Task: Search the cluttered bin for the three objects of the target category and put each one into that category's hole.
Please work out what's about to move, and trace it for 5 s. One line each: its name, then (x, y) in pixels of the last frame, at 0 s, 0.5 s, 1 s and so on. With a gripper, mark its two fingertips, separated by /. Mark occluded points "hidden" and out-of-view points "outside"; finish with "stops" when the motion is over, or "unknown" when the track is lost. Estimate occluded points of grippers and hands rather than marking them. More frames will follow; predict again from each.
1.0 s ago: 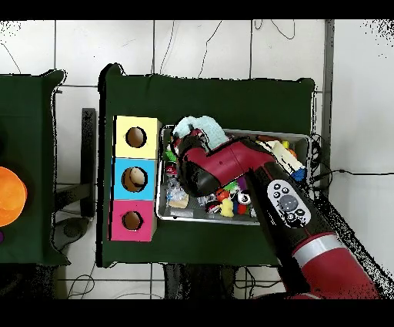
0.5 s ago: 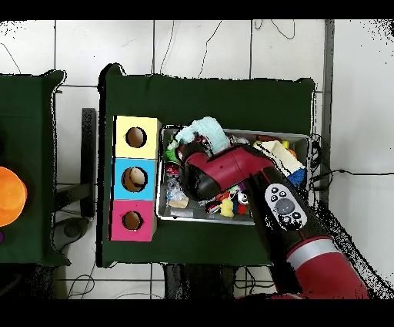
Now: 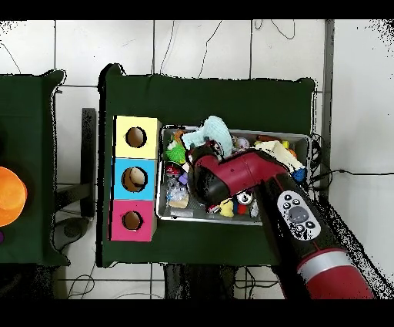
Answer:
light blue cloth: (210, 142) (215, 149) stops
gripper: (197, 144)/(208, 138) (212, 160)/(224, 156) (210, 176)/(222, 172) (191, 191)/(203, 186) (168, 197)/(178, 190) (166, 192)/(177, 187) (175, 199)/(186, 194) (179, 203)/(189, 199) (174, 198)/(184, 194) stops

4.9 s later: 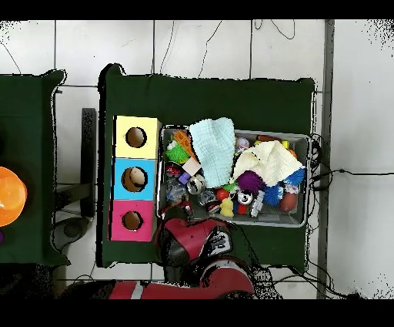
gripper: (173, 200)/(183, 196) (172, 196)/(183, 192) (173, 194)/(183, 190) (175, 188)/(185, 184) (174, 185)/(185, 182) (171, 184)/(182, 181) (168, 190)/(179, 187) (169, 189)/(172, 189) (169, 189)/(172, 188) (171, 188)/(174, 188) (172, 190)/(175, 189)

